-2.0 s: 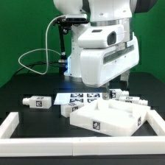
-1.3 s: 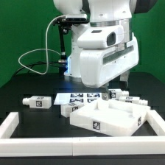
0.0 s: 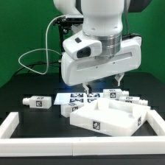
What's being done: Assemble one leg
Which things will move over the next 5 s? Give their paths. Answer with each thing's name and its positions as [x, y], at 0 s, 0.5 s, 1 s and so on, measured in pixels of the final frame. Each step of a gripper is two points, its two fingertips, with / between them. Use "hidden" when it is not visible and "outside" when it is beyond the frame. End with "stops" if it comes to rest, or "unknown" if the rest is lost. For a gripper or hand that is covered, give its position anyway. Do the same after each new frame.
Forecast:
white square tabletop: [110, 116] [110, 116] [110, 116] [110, 116] [110, 116] [111, 116] [111, 117] [112, 117] [113, 118] [115, 118] [122, 121]
gripper: [90, 93]/[113, 86] [86, 91]/[110, 90] [87, 92]/[109, 94] [86, 99]/[106, 104] [85, 107]/[106, 111] [83, 107]/[105, 110] [79, 107]/[101, 111] [80, 111]/[101, 115] [87, 113]/[90, 113] [85, 114]/[87, 114] [88, 119]/[90, 119]

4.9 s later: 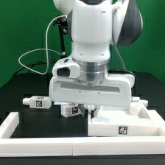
white square tabletop: [122, 120] [121, 122] [125, 125] stops
gripper: [88, 118]/[90, 118] [86, 119]/[89, 120] [89, 125]/[91, 125] [88, 128]/[91, 128] [84, 122]/[96, 124] [59, 97]/[84, 100] [63, 99]/[85, 106] [53, 91]/[68, 94] [57, 92]/[70, 97] [61, 94]/[72, 100] [65, 102]/[74, 109]

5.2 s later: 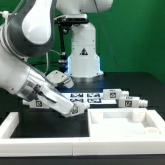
white table leg with tags: [75, 109] [81, 100] [87, 90] [93, 87] [114, 86] [128, 93] [143, 96] [148, 101] [154, 107] [155, 111] [154, 114]
gripper: [65, 103]/[74, 110] [67, 105]/[71, 108] [77, 85]/[83, 87] [83, 84]/[90, 85] [106, 80]/[117, 79] [126, 88]/[138, 87] [137, 87]/[150, 87] [145, 93]/[159, 93] [147, 98]/[160, 98] [147, 102]/[161, 102] [147, 106]/[160, 106]

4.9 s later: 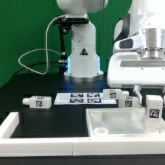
white table leg with tags: [154, 114] [154, 114] [154, 114] [153, 115] [152, 115] [151, 115] [151, 115] [151, 115] [150, 115] [151, 115] [154, 115]
gripper: [147, 106]/[160, 106] [146, 106]/[159, 106] [136, 97]/outside [133, 97]/outside [144, 108]/outside [145, 109]/[159, 111] [146, 109]/[155, 112] [150, 110]/[155, 112] [142, 107]/outside [139, 108]/outside [147, 108]/[161, 110]

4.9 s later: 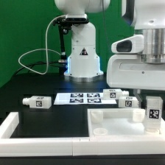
gripper: [146, 108]/[162, 110] [149, 108]/[159, 111] [150, 108]/[154, 112] [142, 105]/outside [139, 106]/outside [144, 106]/outside [148, 106]/[161, 110] [154, 107]/[160, 111] [150, 106]/[163, 111] [140, 107]/outside [141, 109]/outside

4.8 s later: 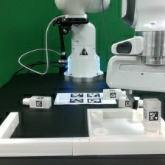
gripper: [138, 109]/outside [146, 110]/[159, 112] [149, 110]/[157, 113] [152, 110]/[156, 114] [145, 109]/outside [139, 111]/outside [147, 111]/[160, 113] [146, 111]/[154, 114] [146, 111]/[150, 114] [140, 107]/[164, 112] [138, 109]/outside

